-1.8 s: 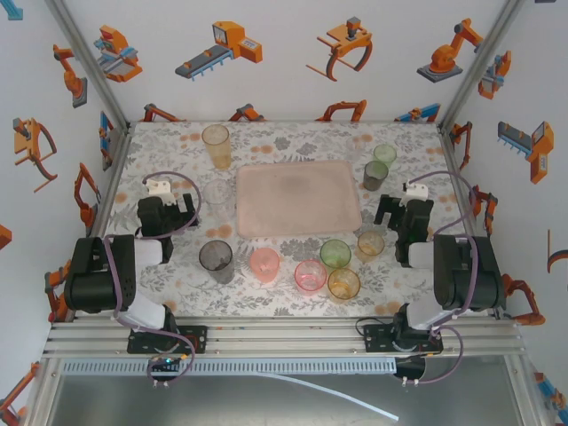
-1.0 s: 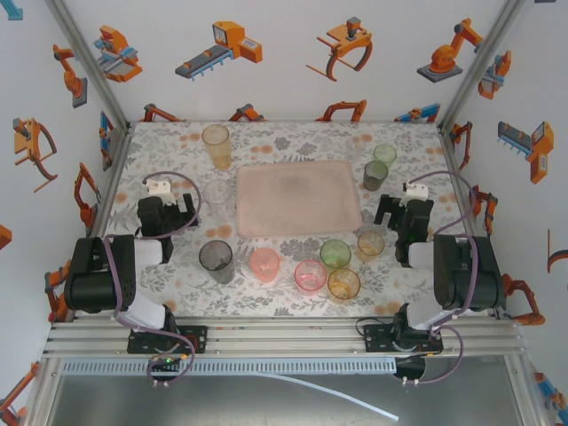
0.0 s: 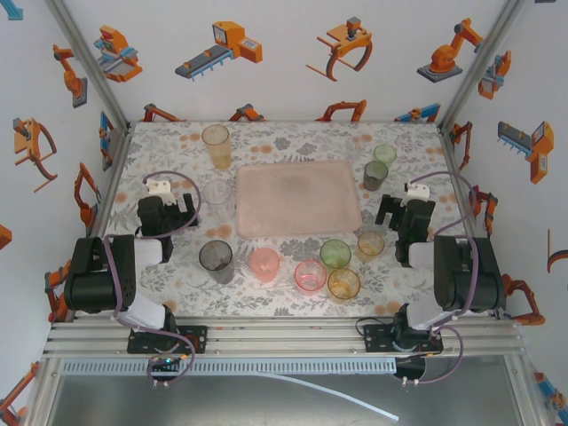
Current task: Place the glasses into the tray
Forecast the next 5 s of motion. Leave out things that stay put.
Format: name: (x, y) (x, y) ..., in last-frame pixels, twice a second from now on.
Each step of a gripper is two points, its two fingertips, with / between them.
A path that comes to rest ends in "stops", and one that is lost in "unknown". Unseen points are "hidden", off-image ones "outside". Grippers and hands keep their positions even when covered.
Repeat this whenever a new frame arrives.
robot's left gripper: (161, 202)/(190, 200) (156, 194)/(186, 191) (151, 181)/(183, 179) (143, 181)/(177, 181) (153, 170)/(186, 176) (167, 178)/(196, 190) (175, 172)/(204, 186) (169, 169)/(201, 180) (182, 169)/(208, 176) (197, 171)/(215, 177) (206, 179)/(219, 184)
robot's right gripper: (389, 201)/(419, 206) (407, 190)/(438, 201) (412, 175)/(442, 192) (399, 189)/(421, 200) (364, 206)/(386, 209) (358, 217)/(379, 218) (393, 214)/(414, 220) (385, 216)/(404, 222) (384, 215)/(403, 222) stops

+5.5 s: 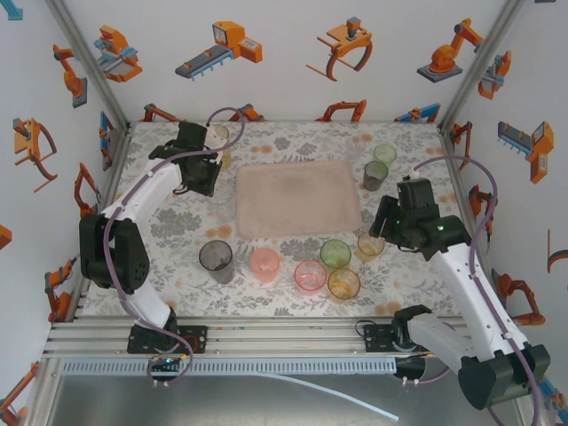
tall clear glass: (220, 201) (220, 200) (222, 182) (235, 168) (245, 166) (247, 164) stops
robot's left gripper: (209, 179)/(216, 182) (210, 179)/(213, 181) (206, 161)/(209, 162) (227, 142)/(230, 143) (238, 140)/(241, 142) (242, 139)/(245, 140) (240, 135)/(246, 138) (236, 131)/(247, 137) (226, 124)/(246, 135) (209, 145)/(236, 167) (202, 205)/(223, 229)
robot's right gripper: (381, 219)/(400, 225) (382, 220)/(400, 226) (380, 220)/(399, 227) (381, 221)/(399, 227) (382, 224)/(400, 231) (385, 226)/(404, 232) (385, 226)/(404, 232) (385, 226)/(404, 232) (384, 225)/(403, 232) (376, 222)/(394, 228) (354, 219)/(372, 222)

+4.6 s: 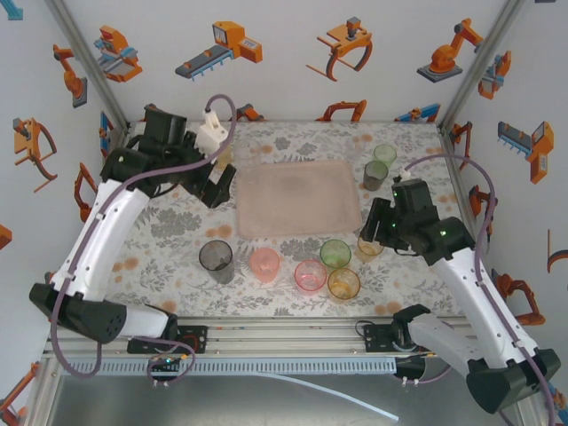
tall smoky grey glass: (217, 262) (217, 262) (217, 262) (217, 262) (217, 261) (217, 259) (216, 256) (216, 252) (216, 248) (216, 242) (222, 224)
robot's left gripper: (207, 161)/(232, 185) (202, 208)/(223, 231) (204, 216)/(221, 234) (205, 224)/(218, 237) (207, 227)/(217, 237) (210, 229)/(216, 236) (210, 228)/(213, 231) (211, 223)/(213, 224) (211, 220)/(213, 222) (211, 217)/(213, 218) (216, 199)/(217, 201)
robot's right gripper: (371, 221)/(390, 226) (350, 219)/(368, 221) (343, 216)/(361, 218) (345, 215)/(363, 217) (344, 215)/(362, 217) (345, 217)/(363, 219) (347, 219)/(365, 221) stops

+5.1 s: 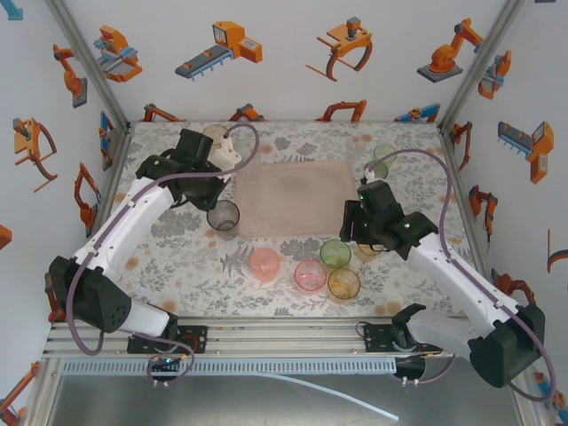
tall smoky grey glass: (224, 219) (240, 193) (248, 191) (249, 188) (249, 186) stops
robot's left gripper: (218, 193)/(220, 195) (234, 167)/(236, 169) (244, 165)/(246, 167) (244, 161)/(246, 162) (243, 160)/(245, 161) (241, 159)/(245, 162) (239, 159)/(244, 162) (236, 156)/(247, 163) (233, 154)/(248, 163) (213, 139)/(240, 157) (186, 147)/(217, 161)
robot's right gripper: (348, 221)/(366, 222) (349, 222)/(367, 224) (351, 223)/(369, 225) (351, 223)/(369, 225) (351, 223)/(369, 225) (351, 223)/(370, 225) (351, 222)/(369, 224) (351, 222)/(370, 224) (351, 221)/(370, 223) (358, 215)/(380, 219) (361, 215)/(382, 220)

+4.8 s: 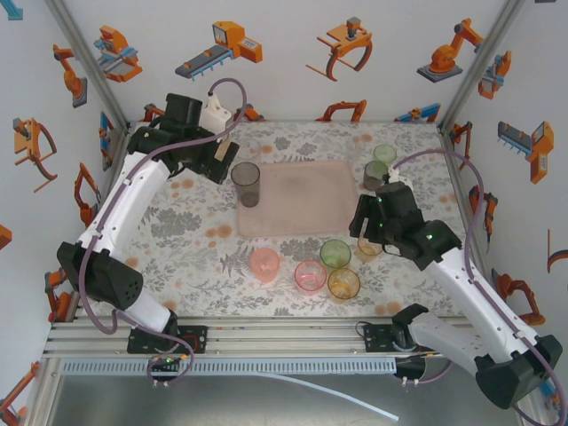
robot's left gripper: (199, 145)/(228, 163) (167, 144)/(200, 150) (175, 129)/(206, 132) (184, 124)/(207, 126) (190, 124)/(210, 126) (198, 129)/(212, 130) (200, 129)/(211, 130) (202, 129)/(208, 130) (202, 129)/(205, 130) stops

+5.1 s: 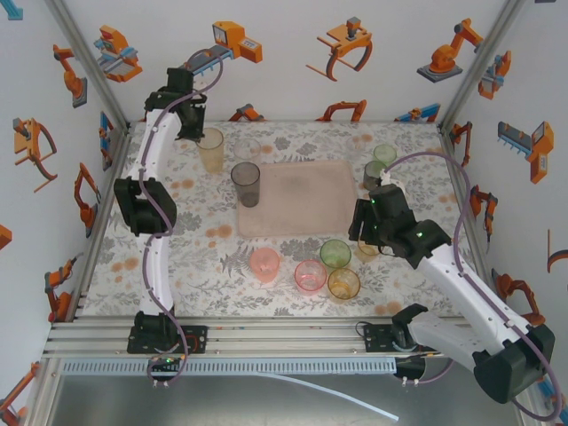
tall amber glass: (210, 149) (207, 157) (210, 168) (214, 181) (217, 193) (230, 196) (243, 199) (254, 202) (253, 206) stops
robot's left gripper: (197, 127)/(200, 128) (193, 134)/(196, 134) (184, 144)/(187, 145) (181, 157)/(184, 157) (202, 166)/(205, 167) (224, 171)/(227, 172) (242, 172)/(245, 173) (247, 175)/(250, 176) (247, 178)/(250, 180) stops
robot's right gripper: (359, 218)/(378, 221) (358, 218)/(378, 221) (356, 215)/(375, 219) (351, 212)/(370, 216) (349, 213)/(367, 216) (350, 215)/(369, 218) stops

